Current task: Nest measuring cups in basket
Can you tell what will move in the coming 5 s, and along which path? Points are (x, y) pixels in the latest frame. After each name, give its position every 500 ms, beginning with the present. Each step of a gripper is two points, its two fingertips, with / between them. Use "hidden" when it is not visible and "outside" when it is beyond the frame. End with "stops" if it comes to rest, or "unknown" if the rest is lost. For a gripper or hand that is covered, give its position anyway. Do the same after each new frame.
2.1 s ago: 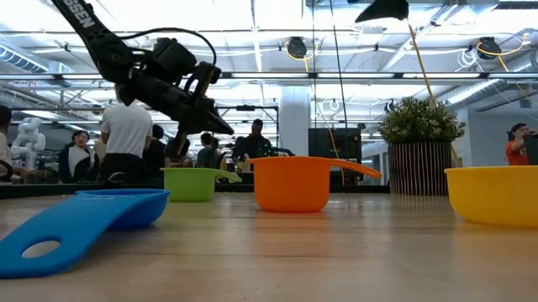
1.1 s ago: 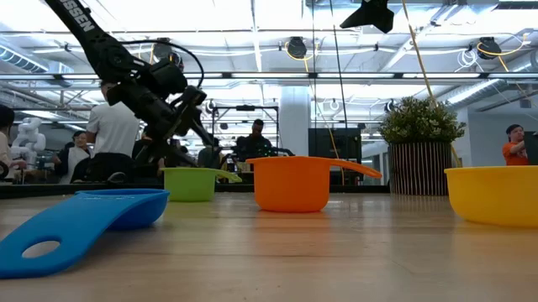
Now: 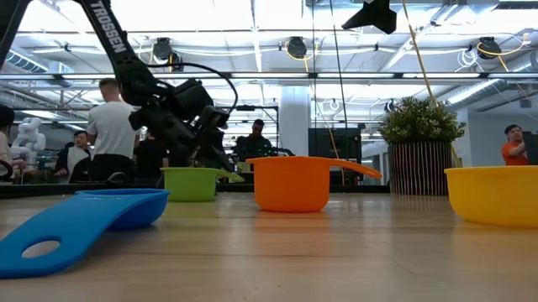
green measuring cup: (194, 183) (192, 168) (216, 108) (236, 50) (245, 26) (247, 21) (251, 26) (276, 39) (333, 43) (351, 23) (332, 24)
robot's left gripper: (216, 193)/(231, 170) (221, 178)/(223, 175) (249, 103)/(249, 102) (273, 28)/(273, 28) (279, 6)/(279, 6) outside outside (285, 23)/(288, 4) (285, 43)/(292, 19) (283, 27)/(289, 3) outside
robot's right gripper: (338, 1)/(343, 28) (339, 3)/(344, 29) outside/(326, 12) outside/(296, 6) outside/(298, 17) outside/(286, 16) (285, 1)/(285, 4) (299, 4)/(299, 5) (349, 3)/(349, 3) outside outside

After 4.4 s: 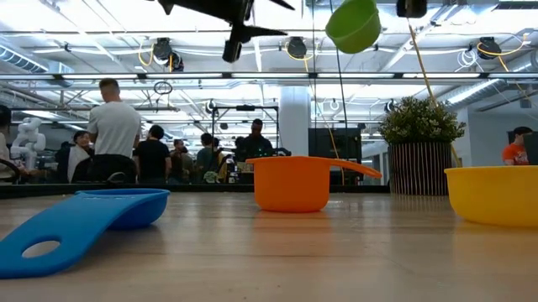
green measuring cup: (355, 23) (336, 24) (318, 25) (298, 29) (297, 68) (296, 99) (293, 117) (290, 134) (290, 148) (292, 166) (293, 174)
robot's left gripper: (286, 34)/(293, 11) outside (211, 5)/outside (207, 7)/outside outside outside (201, 2)/outside (200, 2)/outside (200, 3)/outside (200, 3)/outside (199, 7)/outside
robot's right gripper: outside outside outside outside (334, 33)/(334, 33) (325, 54)/(325, 54) (319, 86)/(319, 86) (320, 93)/(321, 97) (323, 104)/(331, 121) (337, 107)/(353, 136) (380, 100)/(400, 125)

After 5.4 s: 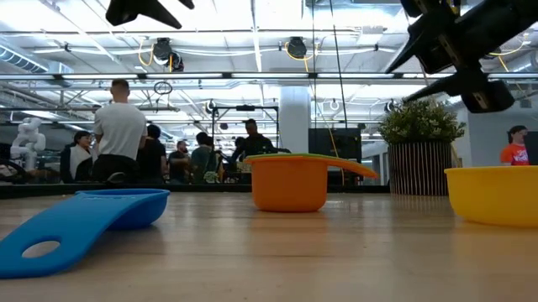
robot's left gripper: (181, 29)/(193, 10) (177, 59)/(192, 45) (185, 71)/(201, 56) (161, 88)/(178, 76) (153, 92)/(171, 81) (154, 93)/(173, 82) (165, 91)/(183, 80) (179, 82)/(196, 69) (179, 78)/(196, 63) (176, 77)/(193, 62) (175, 77)/(192, 63)
robot's right gripper: (380, 72)/(396, 96) (359, 30)/(369, 55) (321, 26)/(328, 49) (270, 49)/(278, 67) (274, 109)/(283, 124) (269, 135)/(281, 150) (275, 136)/(287, 153) (280, 147)/(291, 164) (298, 165)/(311, 184) (289, 143)/(305, 166) (296, 142)/(312, 159)

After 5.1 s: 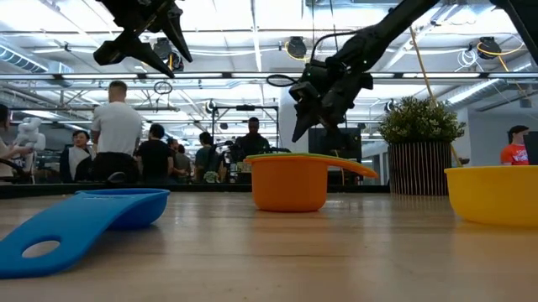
purple measuring cup: hidden hidden hidden hidden hidden (265, 184) (259, 178) (264, 172) (269, 170) (272, 169) (273, 169)
robot's left gripper: (175, 77)/(192, 63) (179, 79)/(195, 64) (179, 77)/(196, 61) (179, 77)/(196, 61) (179, 77)/(196, 62) (181, 80)/(198, 66) (226, 99)/(242, 84) (214, 102)/(230, 89) (218, 100)/(234, 85) (218, 103)/(234, 88) (226, 107)/(244, 89)
robot's right gripper: (295, 139)/(310, 157) (302, 161)/(316, 178) (293, 169)/(306, 187) (292, 161)/(302, 177) (293, 158)/(298, 168) (292, 161)/(293, 163) (287, 153)/(287, 153) (286, 131)/(286, 131) (286, 128)/(286, 128) (286, 123)/(286, 123) (286, 123)/(286, 123)

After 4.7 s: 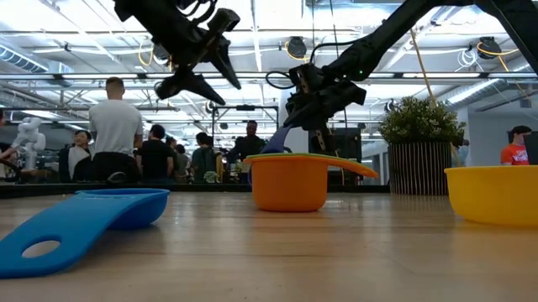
purple measuring cup: (273, 169) (273, 169) (273, 169) (272, 169) (271, 169) (270, 168) (270, 167) (269, 166) (270, 158) (265, 148) (251, 136)
robot's left gripper: (225, 103)/(240, 88) (225, 120)/(245, 105) (219, 130)/(229, 123) (244, 130)/(254, 115) (258, 126)/(261, 109) (268, 143)/(272, 125) (273, 149)/(276, 132) (282, 141)/(283, 134) (283, 133)/(283, 133) (284, 130)/(284, 130) (269, 111)/(269, 111)
robot's right gripper: (286, 123)/(286, 123) (286, 123)/(286, 123) (285, 122)/(285, 122) (284, 123)/(284, 123) (283, 122)/(283, 122) (284, 123)/(284, 123) (284, 123)/(284, 123) (285, 122)/(285, 122) (285, 118)/(286, 120) (297, 108)/(308, 126) (295, 101)/(309, 127)

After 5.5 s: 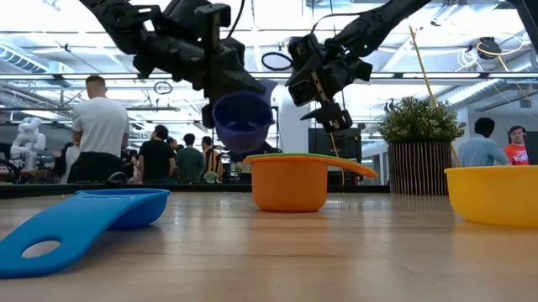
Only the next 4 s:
purple measuring cup: (244, 120) (236, 109) (231, 102) (228, 99) (227, 100) (231, 112) (253, 116) (306, 89) (325, 43)
robot's left gripper: (262, 91)/(262, 90) (257, 74)/(257, 73) (254, 69)/(254, 68) (251, 64)/(251, 63) (251, 63)/(251, 62) (254, 76)/(254, 71) (250, 87)/(257, 55) (212, 91)/(218, 74) (198, 71)/(203, 53)
robot's right gripper: (287, 83)/(300, 113) (272, 45)/(280, 85) (257, 31)/(257, 60) (259, 41)/(258, 50) (267, 39)/(266, 50) (265, 55)/(265, 56) (276, 58)/(276, 58) (321, 32)/(321, 32) outside

